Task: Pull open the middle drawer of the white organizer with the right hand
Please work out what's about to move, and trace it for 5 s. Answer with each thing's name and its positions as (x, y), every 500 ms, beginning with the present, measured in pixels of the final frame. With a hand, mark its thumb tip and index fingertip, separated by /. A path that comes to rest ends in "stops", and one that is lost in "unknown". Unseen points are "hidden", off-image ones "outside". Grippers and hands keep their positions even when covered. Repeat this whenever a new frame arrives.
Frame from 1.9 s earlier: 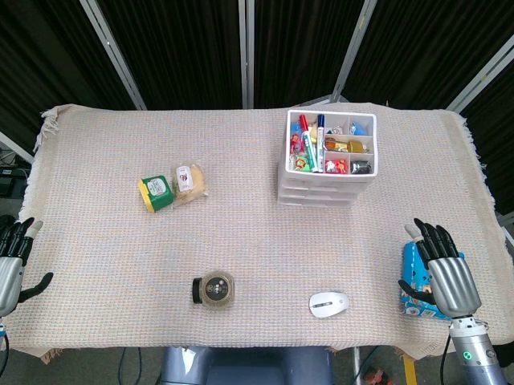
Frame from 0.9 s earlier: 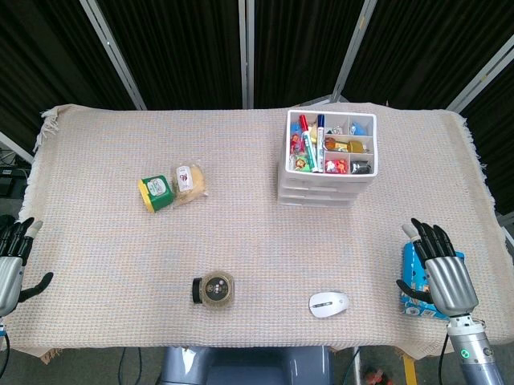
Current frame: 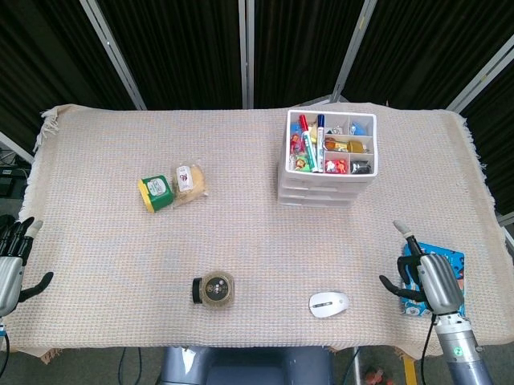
right robot hand: (381, 277)/(395, 222) (347, 260)/(355, 212) (324, 248)/(330, 204) (302, 241)/(309, 202) (291, 237)/(299, 202) (284, 233)/(294, 203) (283, 227)/(293, 200) (290, 223)/(301, 197) (298, 220)/(310, 196) (301, 215)/(312, 194) (303, 211)/(311, 193)

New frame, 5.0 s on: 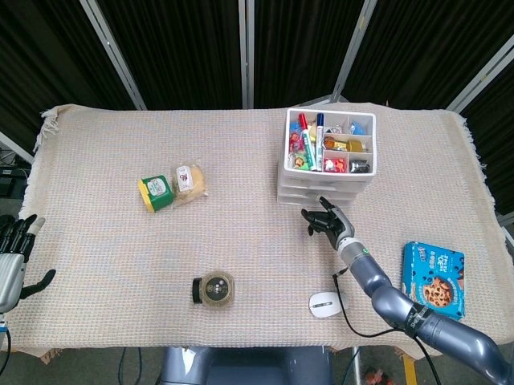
clear plastic middle drawer: (319, 176) (318, 181) (317, 189) (316, 191) (316, 191) (316, 191) (316, 193) (314, 203) (313, 213) stops
small white bead: hidden hidden (324, 195) (324, 195) (324, 195) (324, 195) (324, 197) (324, 207) (323, 217) stops
right robot hand: (303, 211)/(311, 193) (300, 217)/(311, 200) (298, 231)/(307, 211) (304, 241)/(315, 211) (319, 239)/(328, 205) (332, 234)/(342, 203) (335, 233)/(343, 209) (335, 241)/(343, 222) (335, 256)/(343, 235) (330, 265)/(340, 230) (330, 253)/(339, 219)

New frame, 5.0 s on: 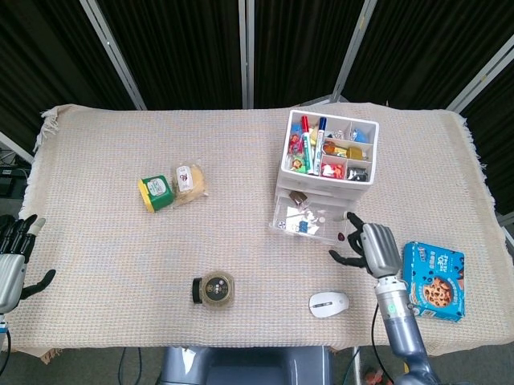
small white bead: (322, 220) (322, 220) (322, 220) (322, 220) (322, 220) (322, 220) (322, 221) (328, 220) (351, 221) (398, 233) (423, 245)
right robot hand: (330, 252)/(339, 218) (325, 240)/(329, 216) (322, 232)/(322, 214) (320, 230)/(318, 213) (318, 227)/(316, 214) (319, 226)/(319, 217) (321, 225)/(321, 219) (325, 224)/(327, 217) (349, 225)/(350, 216) (395, 238)/(397, 228) (422, 250)/(423, 241)

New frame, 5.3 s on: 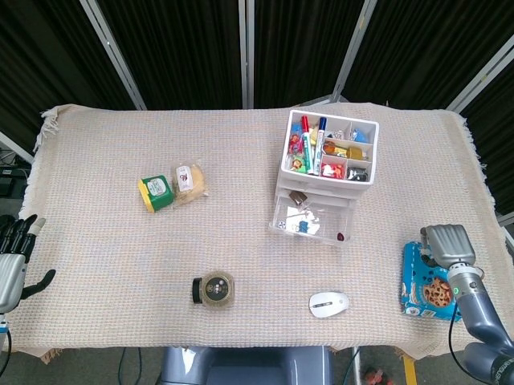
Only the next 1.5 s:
right robot hand: (423, 257)/(424, 247) (428, 261)/(428, 248) (435, 258)/(434, 232) (446, 252)/(443, 210)

